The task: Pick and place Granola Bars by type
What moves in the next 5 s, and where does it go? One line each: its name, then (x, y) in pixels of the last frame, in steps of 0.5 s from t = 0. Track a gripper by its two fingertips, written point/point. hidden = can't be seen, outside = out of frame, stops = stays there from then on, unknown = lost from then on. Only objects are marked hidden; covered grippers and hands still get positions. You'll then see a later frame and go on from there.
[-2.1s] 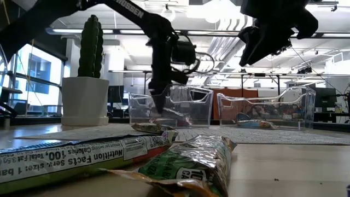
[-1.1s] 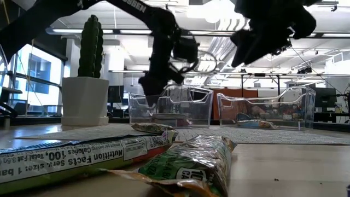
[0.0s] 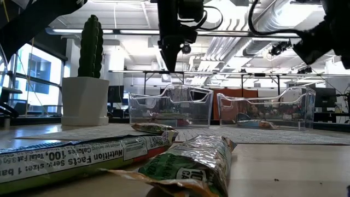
light blue granola bar: hidden hidden hidden hidden hidden (285, 88) (271, 102) (275, 116) (276, 125) stops
robot's left gripper: (171, 71)/(173, 72) (171, 71)/(174, 72) (171, 71)/(174, 72) (171, 71)/(174, 72) (173, 72)/(175, 72) (175, 71)/(178, 72) (175, 71)/(178, 72) (176, 71)/(179, 72) (170, 60)/(174, 59) (145, 46)/(147, 44) (156, 68)/(147, 56)
robot's right gripper: outside outside outside outside (340, 115)/(345, 115) (258, 64)/(262, 63) (260, 94)/(263, 93) (262, 107)/(265, 105) (244, 85)/(247, 83) (239, 73)/(241, 71) (243, 79)/(244, 77)

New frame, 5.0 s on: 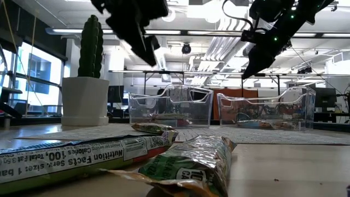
light blue granola bar: (154, 129) (154, 129) (154, 129) (154, 129) (154, 128) (156, 126) (175, 107) (204, 69) (209, 55) (214, 49) (217, 47)
robot's left gripper: (156, 65)/(146, 53) (143, 100)/(136, 95) (162, 93)/(156, 92) (170, 93)/(160, 93) (158, 125)/(146, 130) (157, 126)/(147, 133) (168, 116)/(166, 117) (209, 61)/(209, 61) (201, 64)/(202, 63) (212, 53)/(214, 53) (216, 50)/(217, 49)
robot's right gripper: (243, 79)/(245, 77) (241, 78)/(242, 77) (239, 77)/(241, 77) (239, 77)/(241, 77) (239, 77)/(241, 77) (239, 77)/(240, 77) (233, 61)/(230, 62) (228, 53)/(224, 53) (231, 58)/(228, 56) (227, 50)/(223, 50) (224, 45)/(221, 45)

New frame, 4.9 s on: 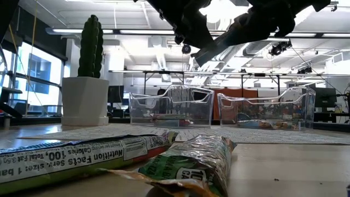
light blue granola bar: (217, 47) (217, 47) (226, 56) (247, 80) (260, 104) (261, 111) (261, 118) stops
robot's left gripper: (216, 50)/(217, 49) (216, 50)/(217, 49) (213, 51)/(218, 49) (210, 53)/(215, 51) (210, 53)/(215, 51) (208, 54)/(213, 53) (203, 62)/(207, 60) (203, 62)/(207, 60) (202, 63)/(206, 60) (202, 63)/(206, 60) (197, 65)/(201, 63)
robot's right gripper: (225, 46)/(221, 46) (223, 44)/(222, 44) (227, 52)/(227, 52) (248, 69)/(249, 68) (258, 104)/(258, 103) (253, 101)/(256, 97) (232, 68)/(231, 68) (318, 88)/(310, 94) outside outside outside

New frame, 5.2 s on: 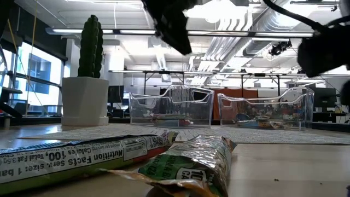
dark blue snack bar: hidden (226, 86) (122, 52) (19, 19) hidden hidden hidden hidden hidden hidden hidden
granola bar with white nutrition label: (85, 160) (85, 160) (85, 160) (85, 160) (85, 160) (85, 160) (85, 160) (85, 160) (85, 160) (85, 160) (100, 149)
robot's left gripper: (187, 55)/(191, 54) (167, 13)/(170, 11) outside (149, 2)/(153, 1) (150, 3)/(154, 1) (150, 2)/(154, 0) (144, 6)/(148, 3) (136, 1)/outside (132, 6)/outside (143, 97)/(147, 75) (127, 123)/(126, 112)
robot's right gripper: outside (219, 78)/(219, 78) (140, 20)/(140, 20) outside outside outside (42, 1)/(48, 4) (208, 25)/(205, 24) (252, 43)/(252, 43) (252, 47)/(250, 48) (250, 41)/(248, 43)

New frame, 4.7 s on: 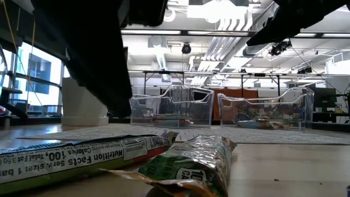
granola bar with white nutrition label: (85, 160) (111, 142) (137, 125) (159, 110) (164, 105) (170, 100) (171, 106) (167, 112) (165, 116) stops
green and silver granola bar: (189, 166) (199, 166) (210, 167) (219, 167) stops
robot's left gripper: (127, 115)/(127, 98) (116, 159)/(111, 156) (128, 158)/(126, 157) (182, 88)/(182, 88) (177, 49)/(177, 49) (172, 84)/(172, 84) (175, 103)/(175, 103) (177, 102)/(179, 103) (190, 68)/(192, 68) (183, 70)/(186, 69) (180, 71)/(183, 70)
robot's right gripper: (250, 42)/(248, 44) (250, 41)/(248, 43) (250, 41)/(248, 43) (250, 40)/(248, 42) (250, 40)/(248, 42) (250, 41)/(248, 43) (250, 41)/(248, 43) (252, 37)/(248, 39) (263, 50)/(252, 51) outside outside

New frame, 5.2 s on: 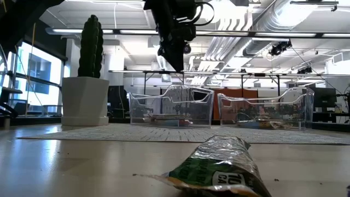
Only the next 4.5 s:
robot's left gripper: (180, 71)/(183, 70) (181, 71)/(184, 69) (181, 71)/(184, 69) (181, 71)/(184, 69) (186, 69)/(190, 67) stops

